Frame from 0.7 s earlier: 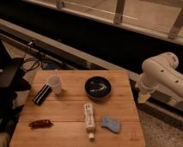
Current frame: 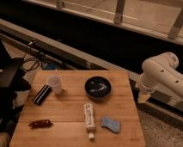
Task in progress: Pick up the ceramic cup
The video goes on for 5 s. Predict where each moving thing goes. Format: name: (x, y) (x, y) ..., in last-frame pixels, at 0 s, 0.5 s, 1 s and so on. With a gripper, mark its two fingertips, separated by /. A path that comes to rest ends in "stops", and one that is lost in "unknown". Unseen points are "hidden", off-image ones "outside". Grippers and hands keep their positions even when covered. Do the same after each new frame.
robot's right gripper: (141, 104)/(136, 87) (141, 104)/(136, 87) (141, 104)/(136, 87) (140, 103)/(136, 86) (137, 101)/(132, 84) (135, 98)/(130, 82) (128, 96)/(123, 80) (124, 95)/(118, 78) (120, 93)/(114, 77) (118, 91)/(111, 76) (113, 89)/(106, 74)

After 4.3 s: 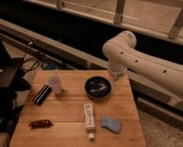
robot's right gripper: (119, 92)/(112, 76) (113, 90)/(106, 75) (109, 89)/(101, 74) (107, 87)/(99, 72) (101, 85)/(93, 70) (94, 82)/(87, 68) (90, 80)/(82, 66) (78, 80)/(71, 66) (69, 81)/(64, 66) (67, 83)/(60, 68) (65, 84)/(59, 70)

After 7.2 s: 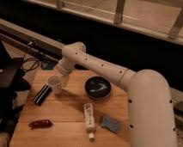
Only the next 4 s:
translucent plastic cup: (55, 84) (55, 84) (55, 85) (54, 86) (53, 86) (52, 82) (52, 79) (52, 77) (52, 75)
robot's right gripper: (64, 87)/(55, 71) (62, 92)/(53, 77) (61, 97)/(52, 87) (57, 92)/(54, 88) (56, 88)/(55, 87) (56, 85)/(55, 84) (57, 82)/(56, 81) (58, 80)/(57, 79) (58, 79)/(57, 78)

